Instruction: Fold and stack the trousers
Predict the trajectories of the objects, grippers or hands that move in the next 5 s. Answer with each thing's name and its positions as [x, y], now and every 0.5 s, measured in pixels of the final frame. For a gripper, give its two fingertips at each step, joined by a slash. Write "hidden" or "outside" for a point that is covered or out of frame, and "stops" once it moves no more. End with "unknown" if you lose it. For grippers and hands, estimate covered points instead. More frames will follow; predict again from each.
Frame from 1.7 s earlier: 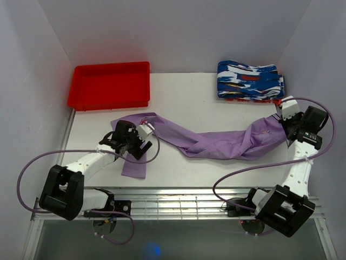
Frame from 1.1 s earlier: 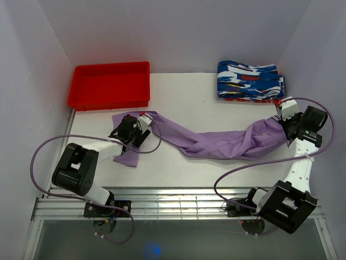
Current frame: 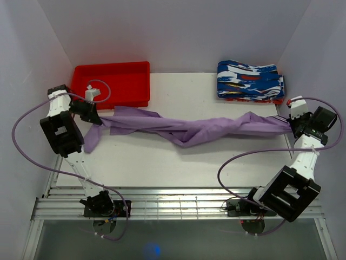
purple trousers: [187, 128] [189, 131] [191, 133] [193, 135] [195, 135] [195, 138] [190, 143] [188, 135] [187, 130] stops
robot's left gripper: [103, 123]/[103, 123] [99, 134]/[99, 134] [99, 105]/[101, 105] [104, 117]/[108, 122] [120, 132]/[123, 138] [122, 136]/[122, 136] [113, 126]/[113, 126] [95, 97]/[95, 97] [95, 88]/[103, 91] [94, 148]/[99, 155] [98, 155]/[102, 161]
robot's right gripper: [298, 128]/[298, 127] [285, 142]/[285, 142] [288, 137]/[288, 137] [289, 138]/[289, 138] [290, 138]/[290, 138] [291, 137]/[292, 137] [294, 135]/[295, 135] [299, 133]/[299, 132] [291, 137]/[292, 137] [289, 142]/[290, 142] [289, 144]/[289, 144]

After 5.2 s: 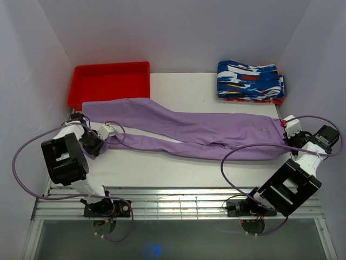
purple trousers: [188, 131] [187, 132] [185, 142] [185, 142] [185, 142] [184, 141] [183, 140] [183, 139] [184, 133] [186, 140] [186, 137]
robot's left gripper: [98, 155]/[98, 155] [76, 112]/[76, 112] [57, 150]/[57, 150] [64, 163]/[69, 169] [76, 166]/[80, 173] [89, 170]/[92, 178] [85, 159]/[88, 166] [80, 170]/[84, 178] [84, 176]/[84, 176] [67, 155]/[67, 155] [70, 128]/[70, 128]
robot's right gripper: [289, 144]/[289, 144] [293, 138]/[293, 138] [292, 145]/[293, 145] [287, 157]/[301, 145] [283, 167]/[297, 157] [287, 160]/[287, 160] [294, 137]/[294, 137] [293, 133]/[293, 133] [293, 134]/[294, 134] [297, 136]/[297, 136] [291, 122]/[291, 122]

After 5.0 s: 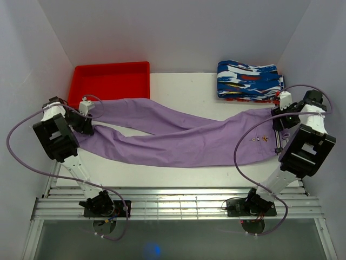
purple trousers: [185, 137] [185, 137] [190, 138] [194, 139] [193, 146] [191, 151] [191, 151] [191, 151] [191, 151] [191, 152] [183, 161]
robot's left gripper: [89, 130]/[94, 133] [69, 134]/[77, 137] [73, 138]/[81, 141] [74, 144]/[81, 147] [70, 154]/[70, 154] [67, 164]/[71, 166] [75, 118]/[87, 123] [86, 109]/[96, 111] [94, 109]/[102, 112] [106, 114]/[106, 114] [76, 117]/[76, 117]
robot's right gripper: [274, 128]/[284, 123] [282, 144]/[291, 142] [278, 150]/[279, 150] [290, 147]/[291, 147] [300, 155]/[300, 155] [291, 189]/[297, 186] [297, 146]/[309, 141] [279, 149]/[290, 146] [279, 153]/[288, 150] [280, 155]/[288, 152] [279, 168]/[284, 165]

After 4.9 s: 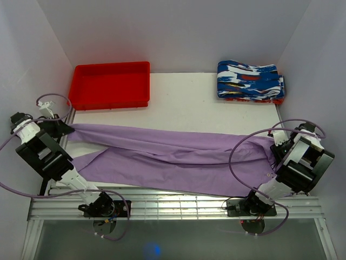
purple trousers: [183, 160] [184, 162] [184, 162] [184, 162] [184, 162] [184, 162] [183, 162] [183, 161] [182, 161] [182, 161] [192, 157]
robot's left gripper: [74, 130]/[74, 130] [76, 146]/[76, 146] [77, 147]/[77, 147] [77, 147]/[77, 147] [74, 142]/[74, 142] [75, 142]/[75, 142] [76, 142]/[76, 142] [72, 135]/[72, 135] stops
robot's right gripper: [279, 168]/[284, 166] [291, 135]/[303, 129] [266, 132]/[275, 128] [269, 146]/[269, 146] [275, 116]/[279, 113] [236, 143]/[240, 134] [235, 140]/[235, 140] [249, 104]/[249, 104] [229, 139]/[234, 128] [230, 140]/[230, 140] [241, 107]/[241, 107]

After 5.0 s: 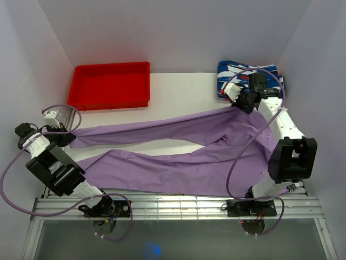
purple trousers: [192, 157] [192, 156] [192, 155] [194, 153] [197, 151] stops
robot's left gripper: [75, 136]/[75, 136] [70, 132]/[70, 132] [55, 125]/[65, 124] [81, 136]/[87, 138] [85, 141]/[90, 144] [84, 173]/[86, 176] [81, 172]/[83, 174] [82, 173]/[85, 177] [86, 177]/[88, 180] [85, 176]/[86, 177] [80, 167]/[80, 167]
robot's right gripper: [241, 109]/[241, 109] [228, 114]/[234, 104] [245, 107]/[256, 93] [251, 147]/[257, 142] [264, 142]/[275, 136] [253, 133]/[263, 125] [248, 148]/[257, 141] [249, 157]/[257, 150] [249, 167]/[257, 161] [252, 171]/[259, 164] [255, 171]/[262, 164]

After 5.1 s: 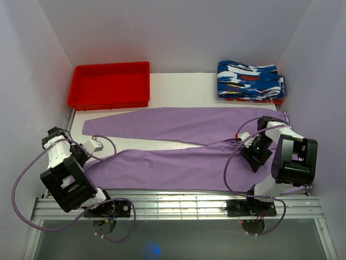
robot's left gripper: [81, 169]/[81, 169] [70, 138]/[76, 143] [76, 122]/[81, 125] [84, 126]/[90, 126] [85, 119]/[91, 118] [96, 122]/[96, 122] [106, 123]/[106, 123] [112, 144]/[116, 151] [108, 147]/[112, 150] [101, 148]/[106, 150] [103, 149]/[106, 150]
robot's right gripper: [255, 171]/[262, 164] [251, 155]/[261, 144] [254, 134]/[263, 126] [246, 136]/[253, 131] [247, 142]/[255, 136] [247, 141]/[255, 135] stops

